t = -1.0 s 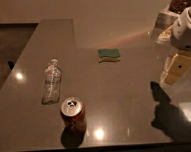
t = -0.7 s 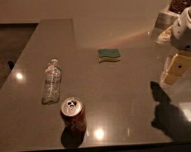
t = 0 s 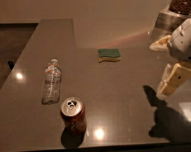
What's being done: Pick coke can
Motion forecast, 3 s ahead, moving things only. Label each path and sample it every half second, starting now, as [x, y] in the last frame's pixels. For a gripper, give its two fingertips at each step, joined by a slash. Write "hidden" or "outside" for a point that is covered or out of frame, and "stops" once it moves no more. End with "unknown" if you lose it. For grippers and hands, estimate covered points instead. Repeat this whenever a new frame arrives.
robot gripper: [150, 47]/[159, 97] [130, 58]/[144, 115] [102, 69]/[120, 134] [80, 79]/[97, 146] [70, 86]/[85, 146] [67, 92]/[78, 139] [64, 98]/[71, 132]

